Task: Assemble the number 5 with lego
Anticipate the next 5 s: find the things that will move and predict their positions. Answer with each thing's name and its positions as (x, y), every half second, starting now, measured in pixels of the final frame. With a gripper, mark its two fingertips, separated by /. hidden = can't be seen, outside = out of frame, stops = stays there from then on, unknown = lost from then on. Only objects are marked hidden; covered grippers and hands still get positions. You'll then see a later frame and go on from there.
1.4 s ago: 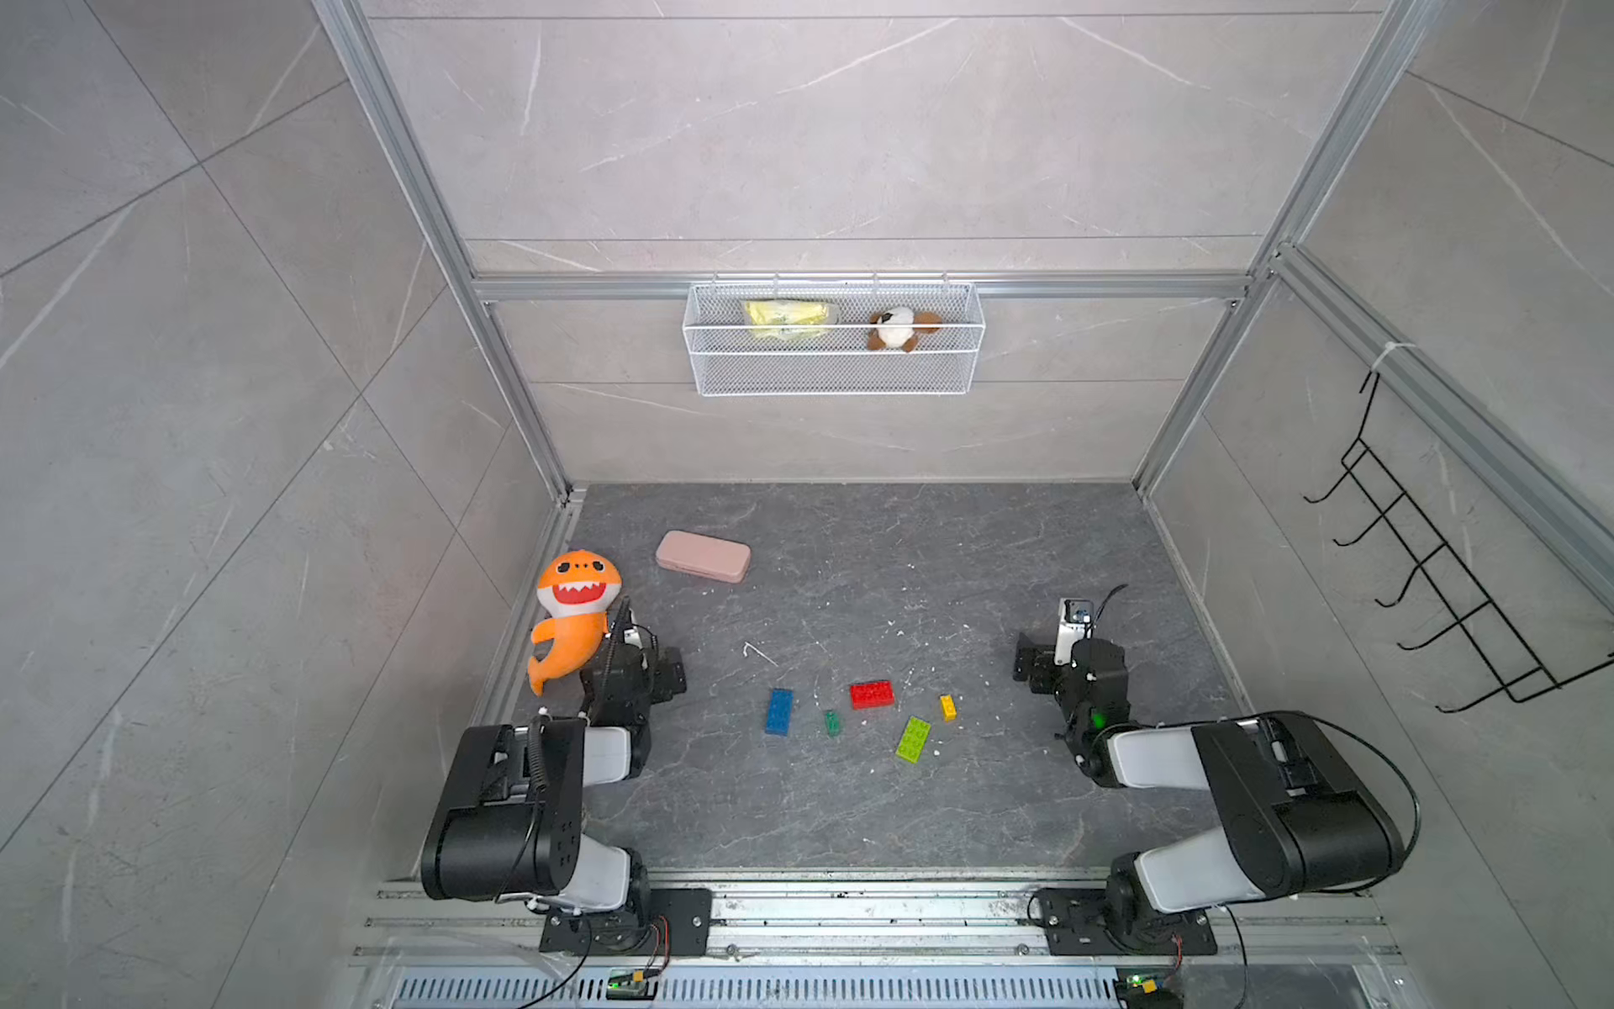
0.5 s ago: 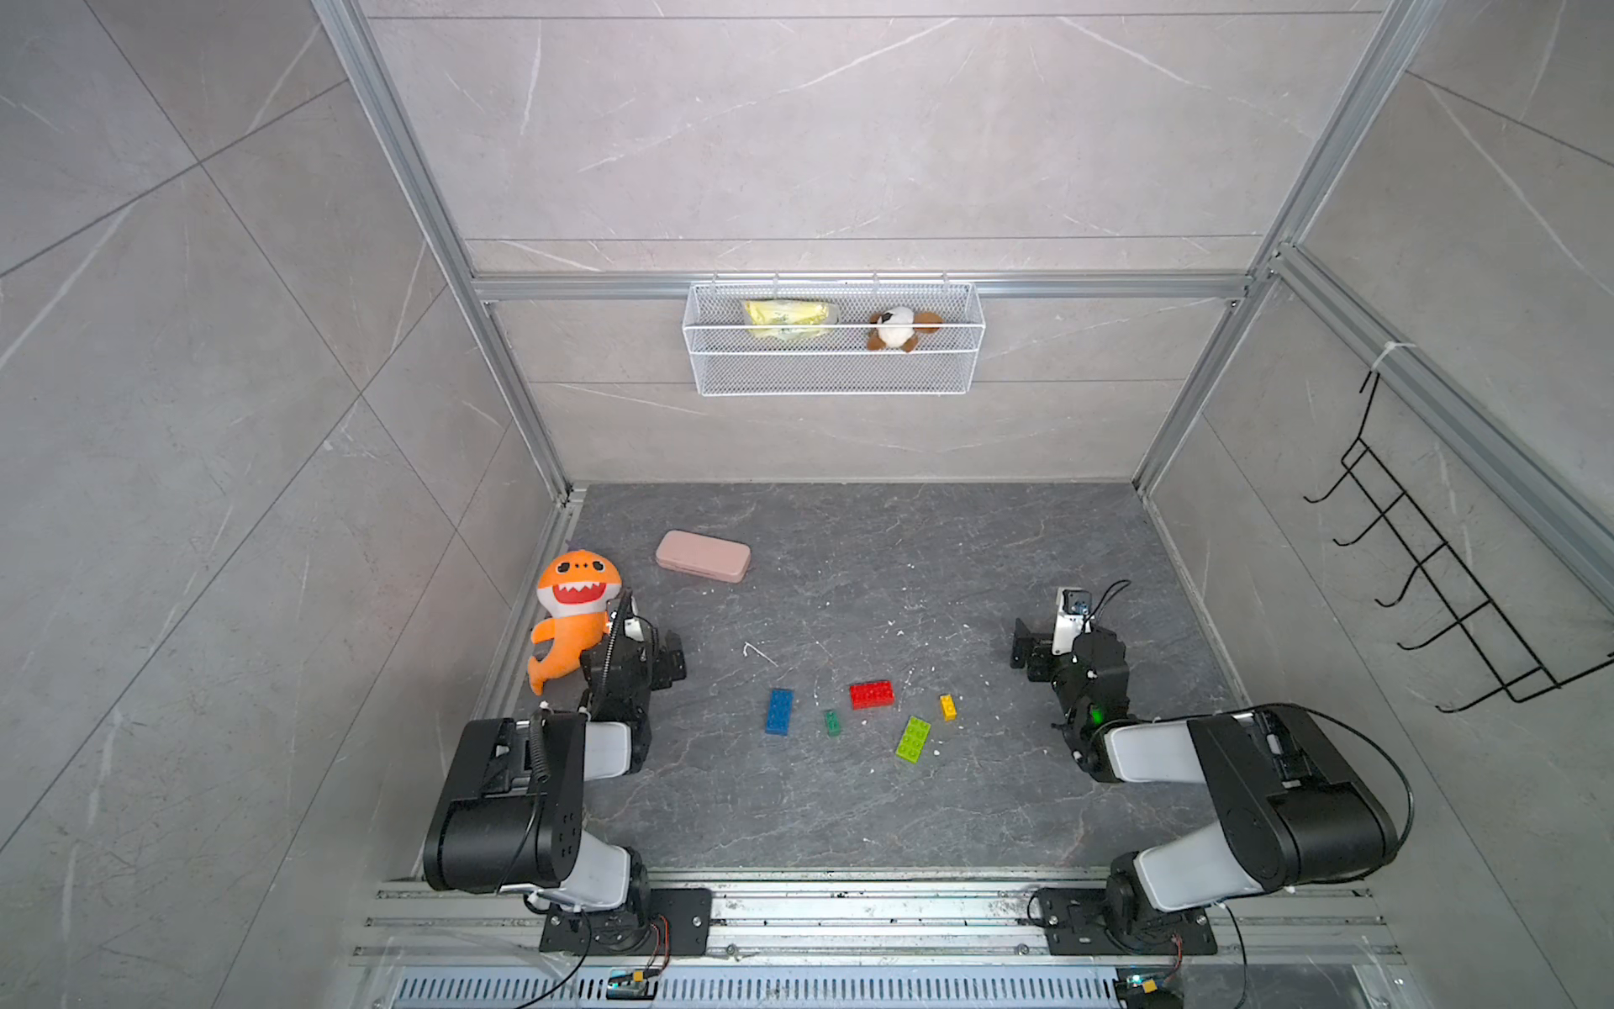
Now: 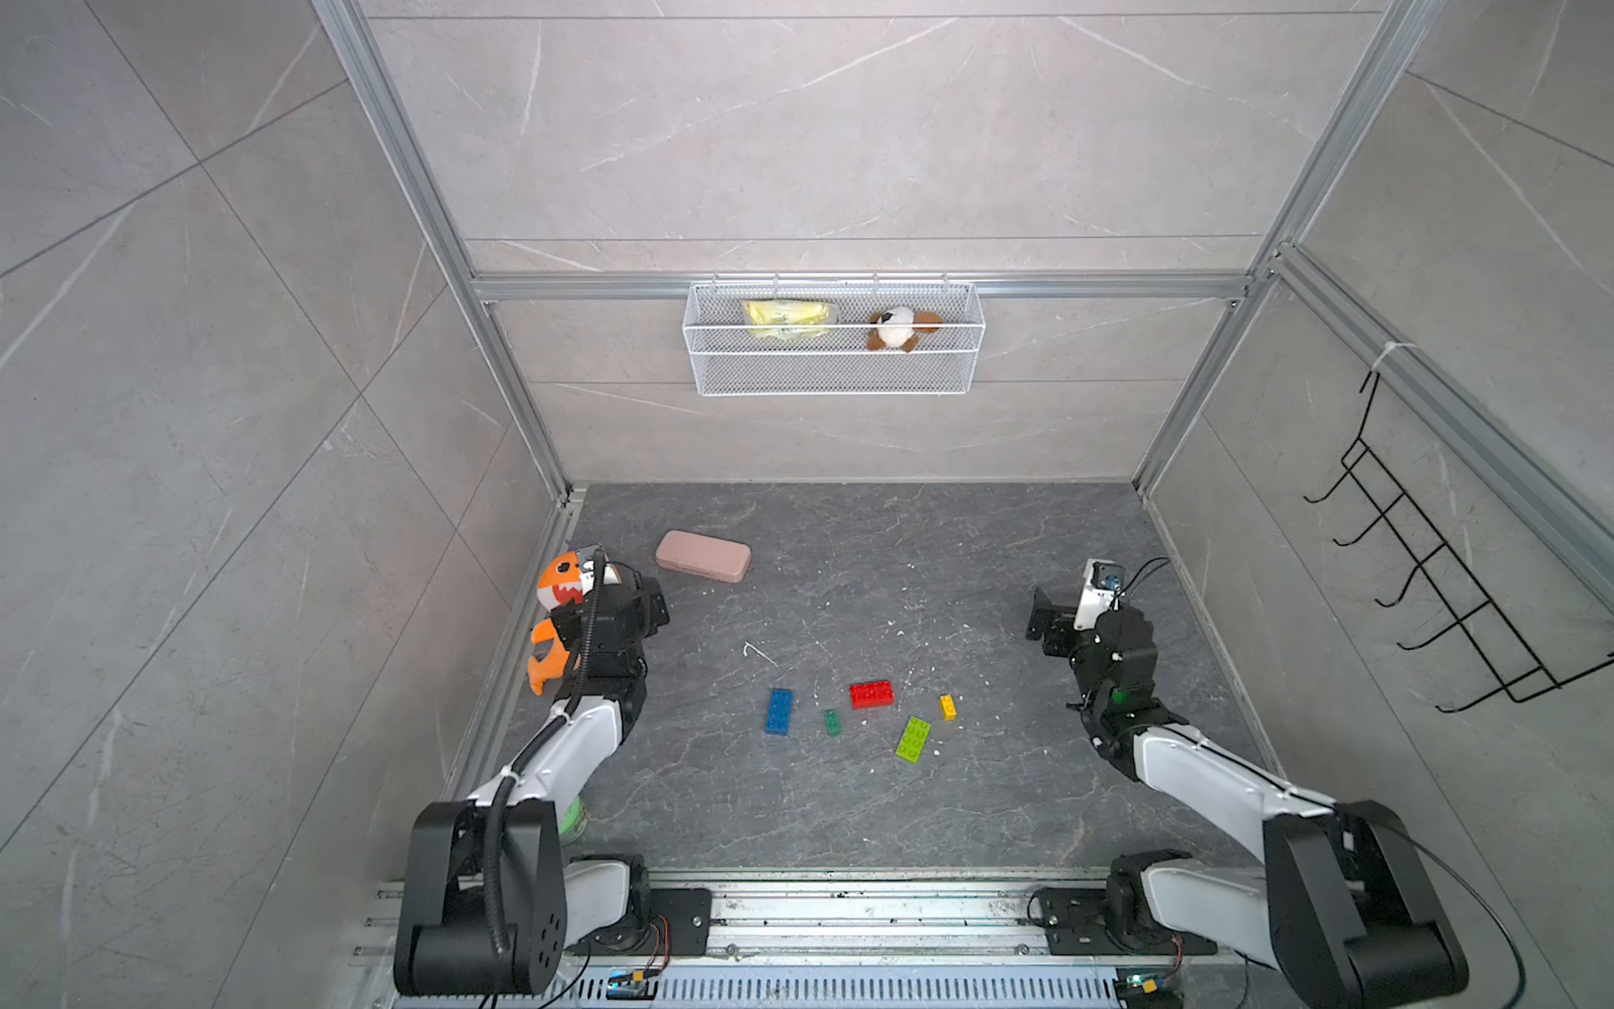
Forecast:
blue lego brick: (779, 711) (779, 711) (779, 711) (779, 711) (779, 711) (779, 711) (779, 711) (785, 693) (789, 686) stops
left gripper: (593, 598)/(656, 590) (644, 629)/(690, 634) (695, 660)/(724, 678) (730, 690)/(747, 713) (739, 717)/(756, 737) (751, 731)/(768, 748) (758, 725)/(778, 737) (763, 696)/(779, 716) stops
right gripper: (1032, 623)/(1064, 608) (979, 662)/(1000, 643) (927, 701)/(936, 678) (881, 726)/(887, 704) (844, 731)/(861, 716) (820, 732)/(845, 724) (822, 730)/(843, 724) (832, 731)/(852, 724) (830, 717)/(851, 710) (825, 699)/(845, 693) (820, 681)/(840, 676)

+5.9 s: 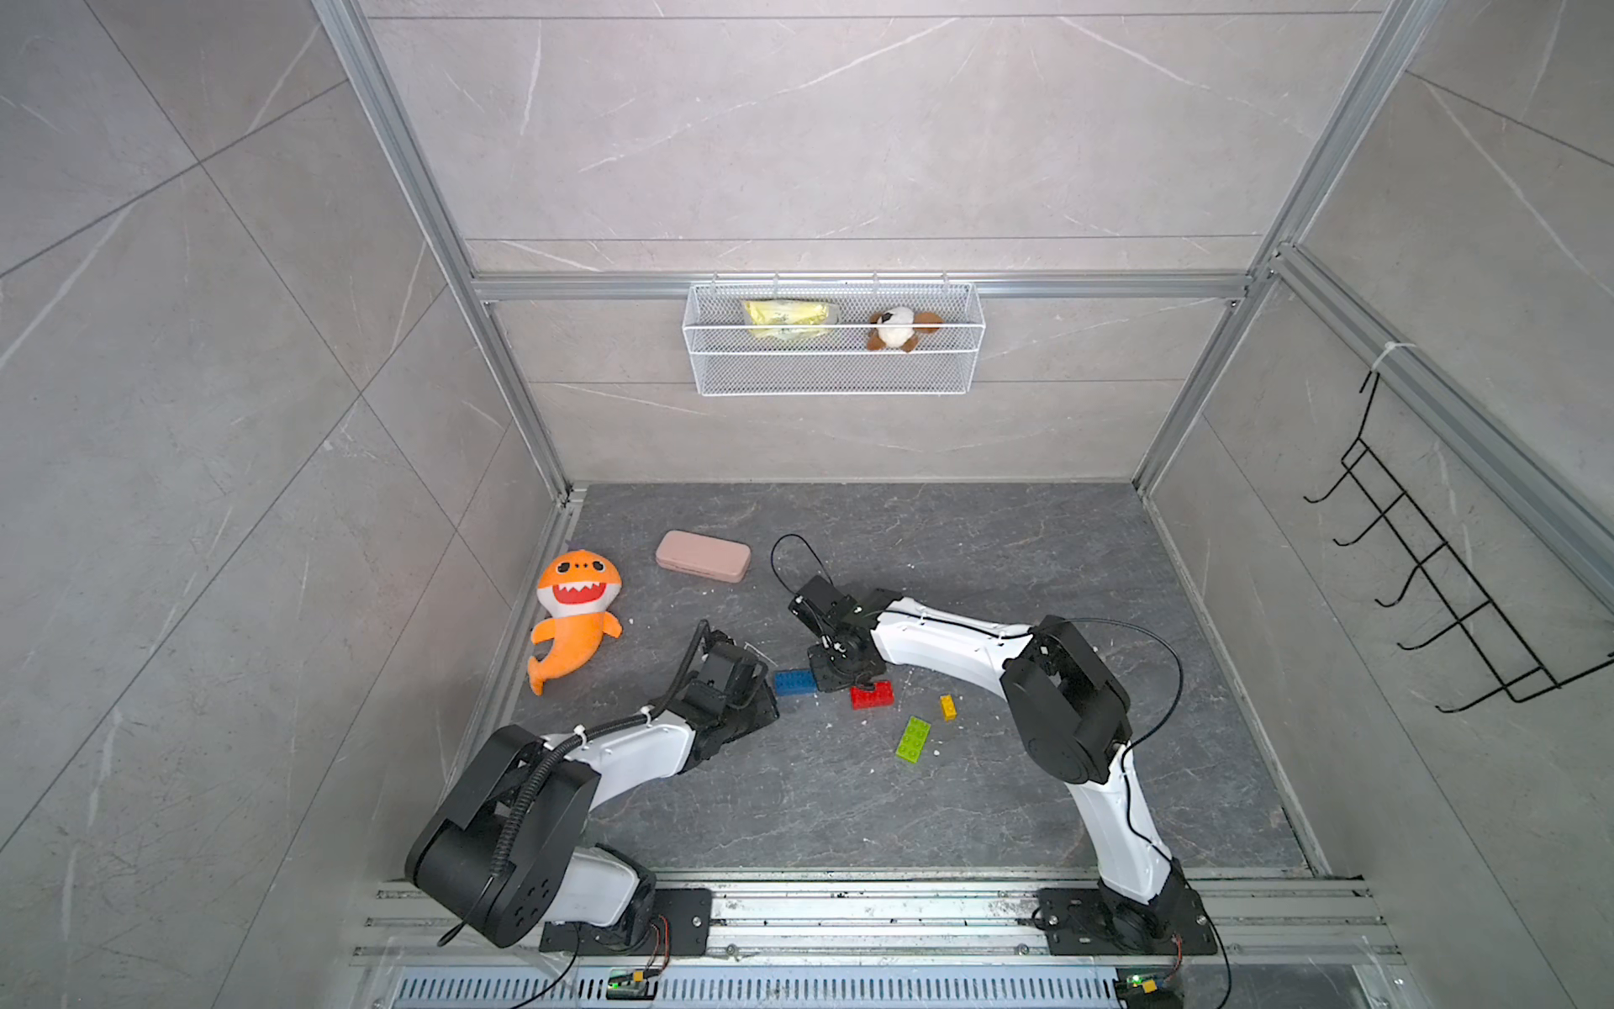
left gripper: (767, 686)/(777, 714) (777, 674)/(787, 701) (784, 679)/(797, 706) (781, 684)/(794, 713) (777, 690)/(790, 720) (777, 691)/(789, 723) (777, 691)/(789, 724) (774, 690)/(787, 723) (774, 678)/(787, 709) (780, 653)/(790, 684) (786, 636)/(794, 667)
right gripper: (820, 681)/(840, 676) (815, 674)/(835, 668) (815, 674)/(835, 668) (812, 675)/(834, 670) (810, 676)/(832, 671) (805, 678)/(830, 671) (804, 679)/(830, 671) (806, 679)/(834, 671) (834, 685)/(864, 677) (878, 716)/(911, 715) (903, 737)/(938, 739)

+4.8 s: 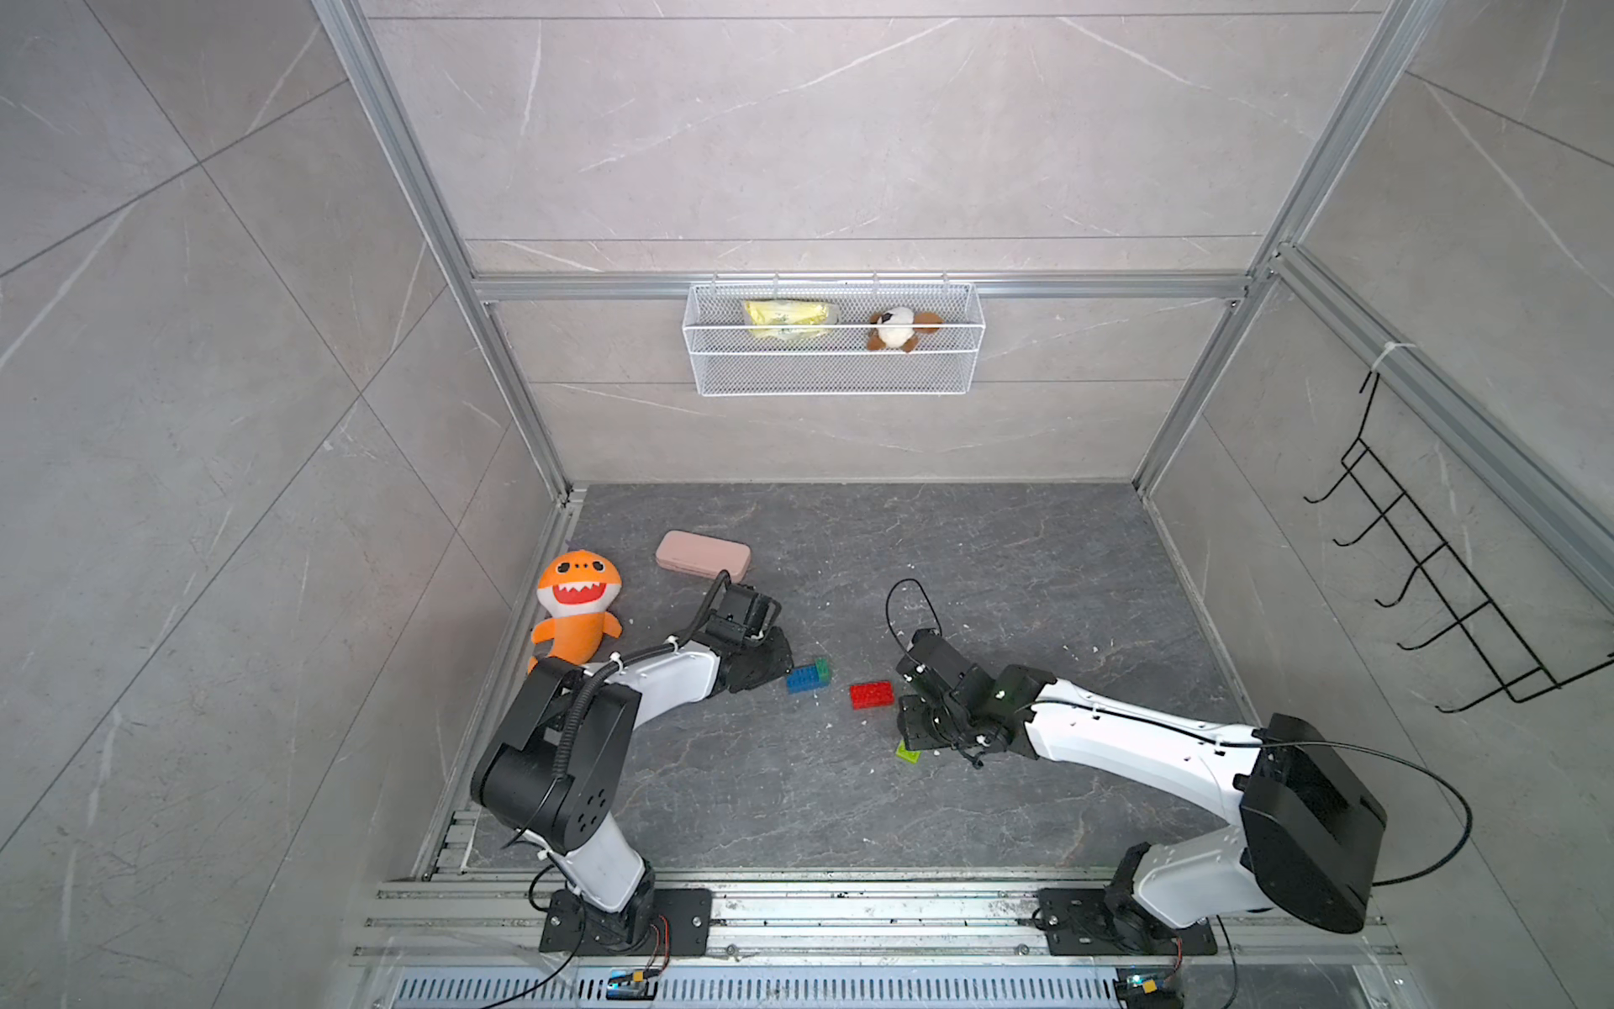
left gripper: (784, 638)/(792, 668) (786, 642)/(794, 673) (789, 666)/(798, 696) (796, 688)/(804, 718) (794, 691)/(802, 721) (794, 691)/(802, 721) (804, 686)/(811, 716) (805, 694)/(813, 724) (786, 703)/(793, 730) (779, 710)/(787, 738) (781, 715)/(788, 743)
right gripper: (903, 737)/(938, 739) (903, 736)/(938, 739) (903, 736)/(937, 742) (900, 738)/(934, 746) (897, 738)/(931, 744) (900, 742)/(933, 742) (899, 741)/(931, 738) (887, 735)/(916, 726) (864, 732)/(891, 718) (859, 771)/(884, 752) (867, 772)/(893, 751)

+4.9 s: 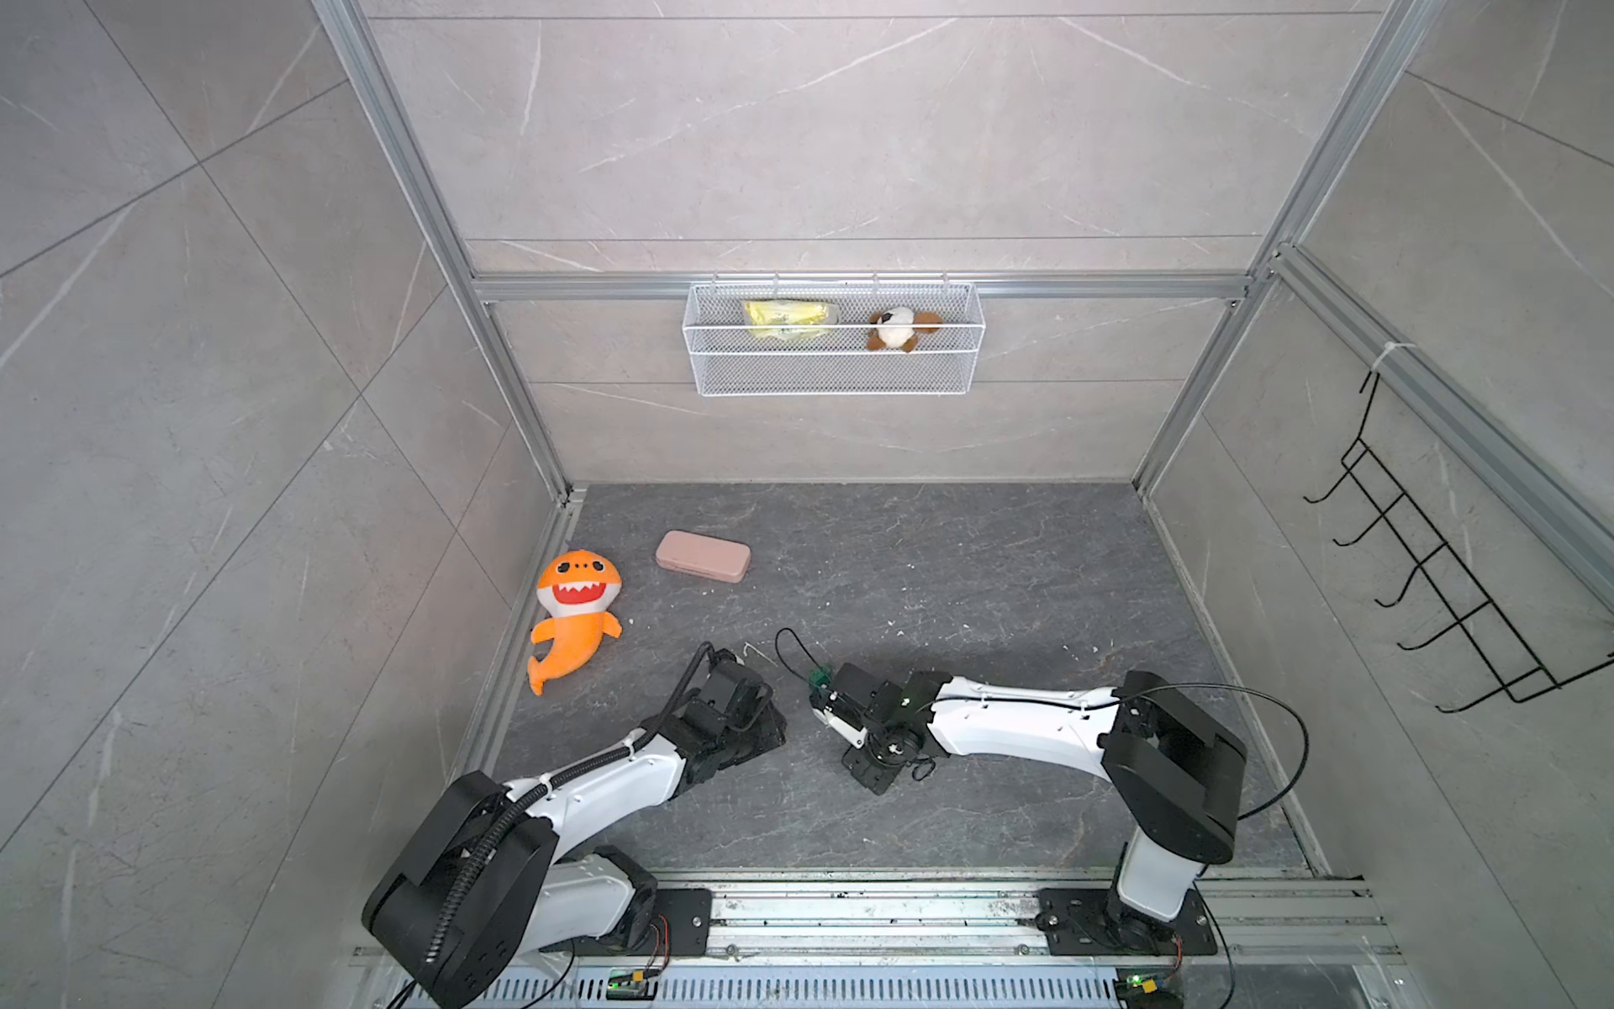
small yellow lego brick: hidden hidden (948, 706) (948, 706) (948, 706) (948, 706) hidden hidden hidden (896, 701) (860, 686)
left gripper: (779, 714)/(787, 742) (794, 723)/(798, 754) (810, 732)/(810, 767) (843, 735)/(843, 769) (852, 732)/(853, 764) (852, 730)/(855, 763) (852, 728)/(855, 761) (852, 725)/(854, 758) (851, 717)/(851, 750) (845, 695)/(846, 730) (835, 679)/(840, 711)
right gripper: (863, 777)/(888, 754) (899, 742)/(928, 728) (936, 706)/(968, 701) (935, 706)/(964, 704) (934, 706)/(960, 704) (934, 708)/(956, 705) (931, 713)/(951, 711) (927, 719)/(947, 716) (919, 718)/(936, 710) (896, 711)/(899, 692) (863, 699)/(868, 681)

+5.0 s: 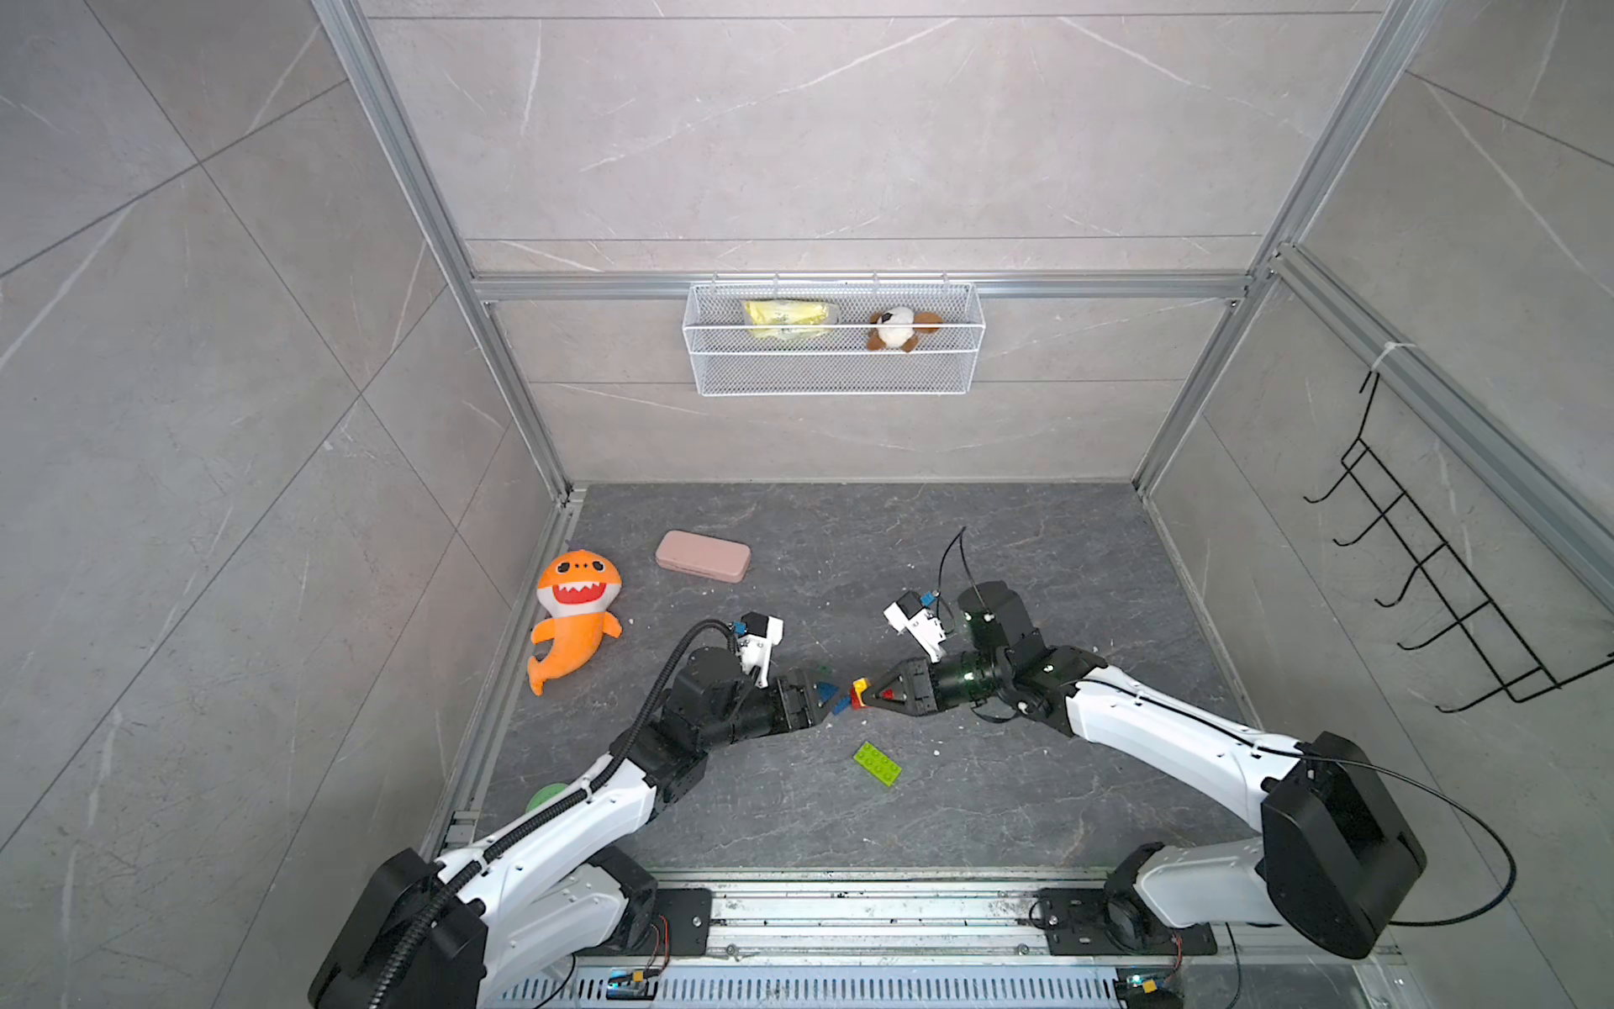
left gripper: (835, 679)/(840, 711) (850, 668)/(855, 696) (855, 674)/(855, 691) (856, 671)/(856, 688) (857, 668)/(857, 682) (855, 668)/(855, 681) (846, 680)/(846, 692) stops

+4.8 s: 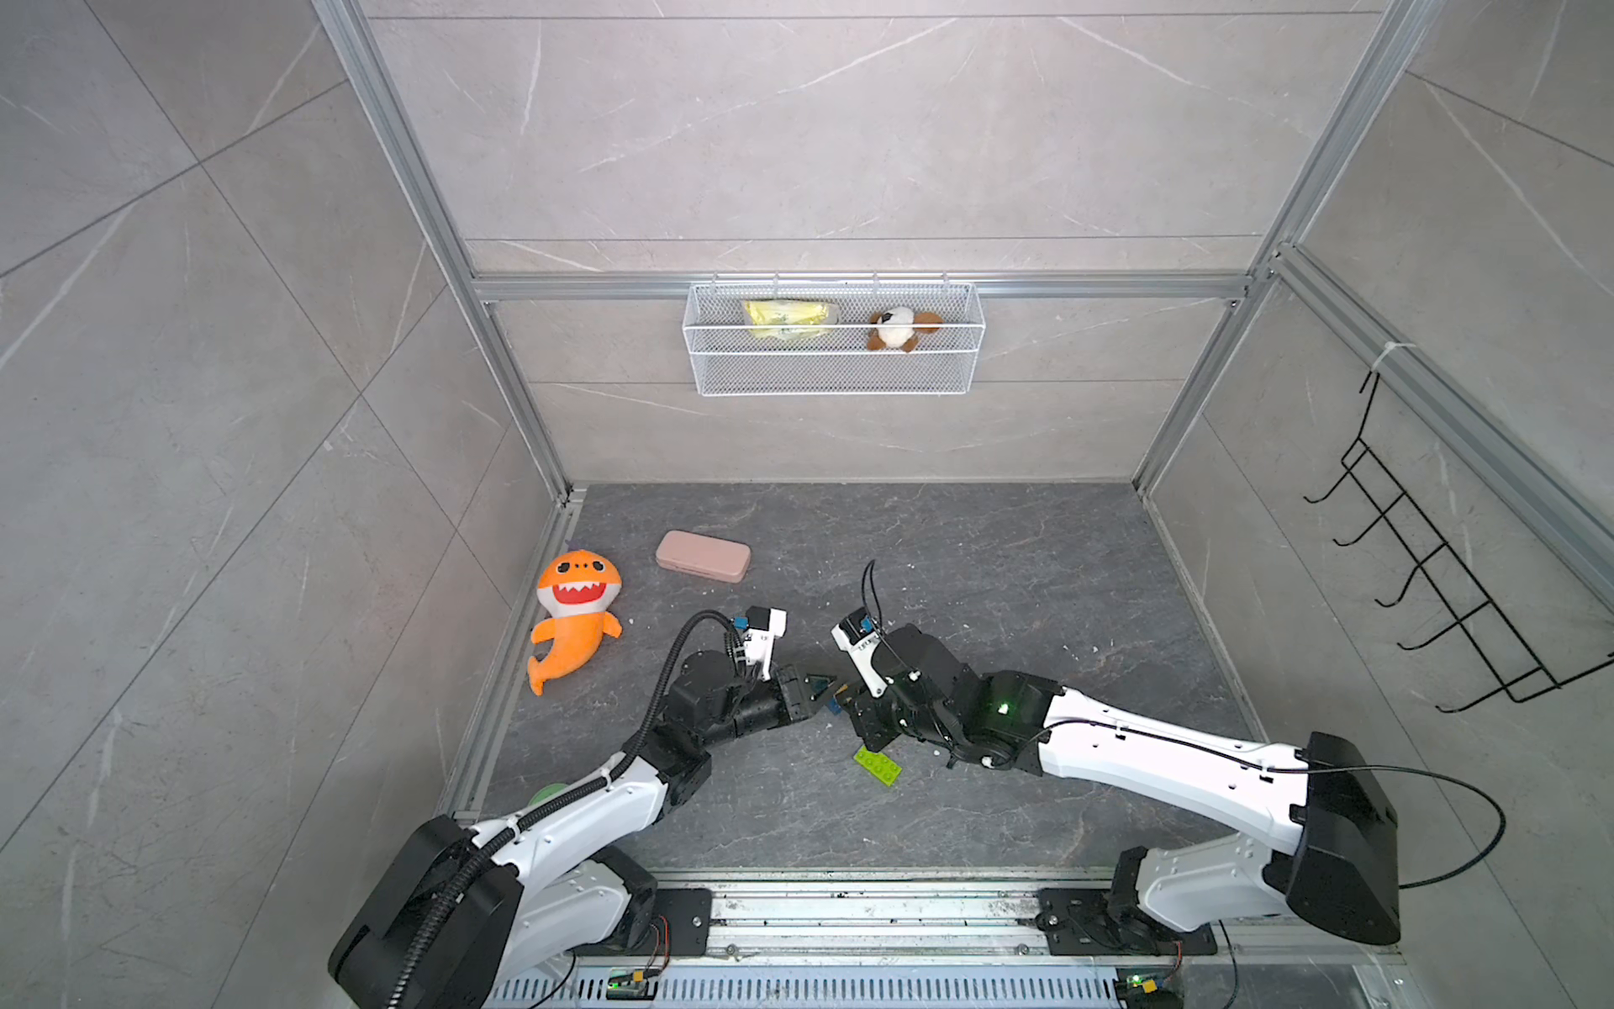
small yellow lego brick: (845, 691) (857, 694) (873, 754) (885, 802) hidden hidden hidden hidden hidden hidden hidden
left gripper: (842, 676)/(845, 694) (832, 676)/(837, 709) (834, 698)/(840, 728) (837, 717)/(844, 744) (852, 719)/(852, 744) (865, 721)/(860, 749) (869, 729)/(862, 762) (870, 745)/(859, 780) (858, 756)/(848, 791) (846, 757)/(839, 794) (842, 755)/(836, 793)
right gripper: (840, 701)/(852, 686) (855, 704)/(868, 691) (870, 763)/(883, 749) (887, 808)/(898, 792) (900, 797)/(905, 779) (888, 782)/(893, 764) (891, 775)/(896, 757) (894, 778)/(899, 760) (892, 787)/(897, 769) (885, 791)/(892, 774) (879, 787)/(886, 769)

